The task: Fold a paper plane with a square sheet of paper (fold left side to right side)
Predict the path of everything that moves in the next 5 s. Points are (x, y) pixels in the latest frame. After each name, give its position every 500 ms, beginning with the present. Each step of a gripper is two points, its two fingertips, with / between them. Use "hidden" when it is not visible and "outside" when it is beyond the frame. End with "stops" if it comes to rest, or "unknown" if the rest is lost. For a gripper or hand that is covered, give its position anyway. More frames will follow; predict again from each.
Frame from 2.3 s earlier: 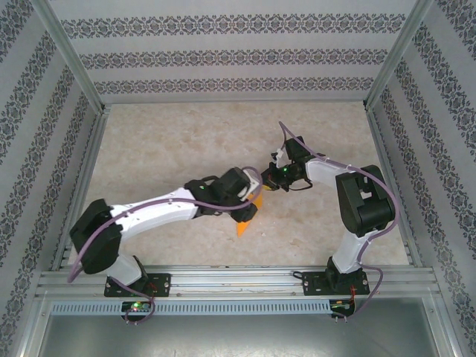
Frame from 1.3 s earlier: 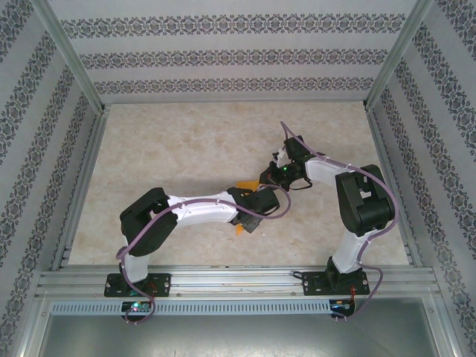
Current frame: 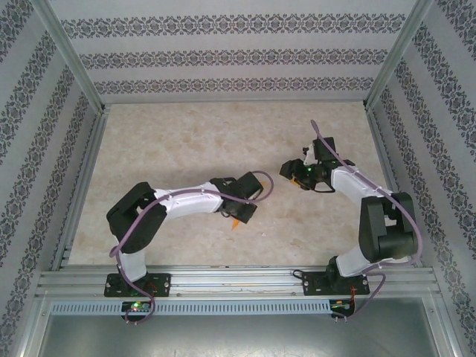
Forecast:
orange folded paper: (248, 199) (253, 196) (255, 188) (257, 186) stops
robot's left gripper: (244, 214)/(245, 214) (254, 209)/(254, 209) (256, 200)/(256, 200) (259, 198)/(260, 198) (260, 196)/(260, 196) (260, 196)/(260, 196) (259, 197)/(260, 197) (258, 198)/(259, 198) (254, 195)/(257, 193) (254, 194)/(255, 192) (253, 192)/(254, 192)
robot's right gripper: (281, 174)/(290, 181) (278, 182)/(288, 188) (267, 185)/(274, 190) (263, 183)/(269, 188) (261, 185)/(267, 190) (260, 182)/(266, 187) stops

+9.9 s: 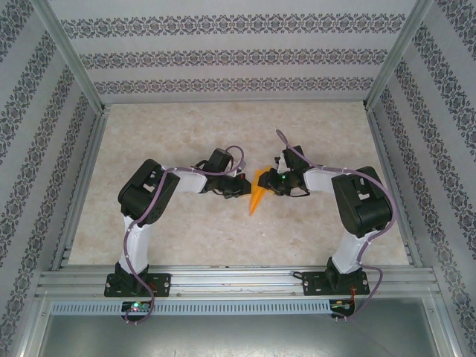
robot's right gripper: (259, 185)/(265, 189) (257, 185)/(263, 188) (257, 184)/(263, 187) (257, 184)/(263, 187) (259, 183)/(264, 185) (263, 181)/(266, 182) (260, 178)/(262, 179) (261, 180)/(263, 181) (262, 181)/(264, 182) stops

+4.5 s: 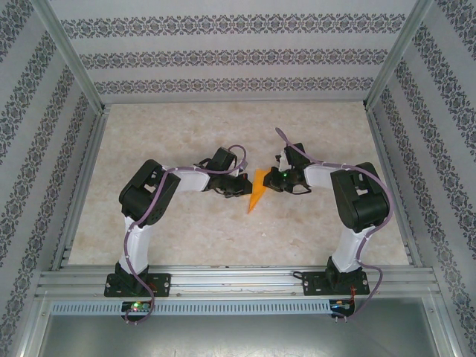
robot's left gripper: (252, 193)/(253, 193) (250, 189)/(252, 188) (255, 185)/(255, 185) (260, 196)/(260, 196) (258, 199)/(258, 199) (255, 203)/(255, 203) stops
robot's right gripper: (264, 185)/(265, 186) (265, 185)/(265, 185) (265, 185)/(265, 185) (265, 185)/(265, 185) (265, 185)/(265, 186) (265, 186)/(265, 186) (265, 186)/(265, 186) (265, 184)/(265, 184) (258, 189)/(258, 189) (257, 193)/(257, 193) (258, 193)/(259, 193)

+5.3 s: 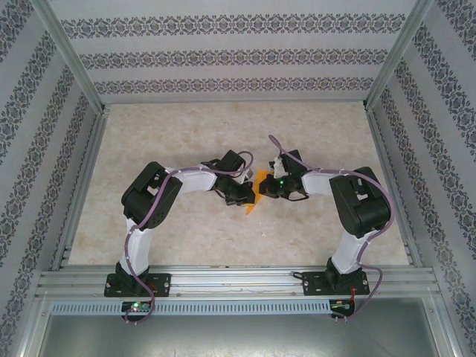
robot's right gripper: (260, 191)/(260, 191) (264, 187)/(264, 187) (266, 184)/(266, 184) (274, 175)/(274, 175) (277, 170)/(277, 170) (281, 163)/(281, 163) (262, 185)/(262, 185) (258, 191)/(258, 191) stops

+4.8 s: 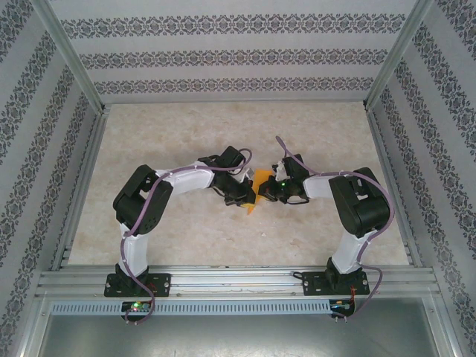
robot's left gripper: (255, 206)/(255, 205) (257, 210)/(257, 209) (254, 212)/(255, 212) (254, 213)/(255, 213) (254, 214)/(255, 214) (254, 215)/(254, 215) (249, 220)/(249, 220) (256, 202)/(256, 202) (255, 204)/(255, 204) (254, 204)/(254, 204) (255, 200)/(256, 200)
robot's right gripper: (258, 195)/(258, 195) (258, 195)/(258, 195) (258, 195)/(258, 195) (258, 195)/(258, 195) (258, 195)/(258, 195) (258, 195)/(258, 195) (258, 195)/(258, 195) (258, 195)/(258, 195) (257, 195)/(257, 195) (260, 185)/(261, 185) (263, 186)/(263, 186)

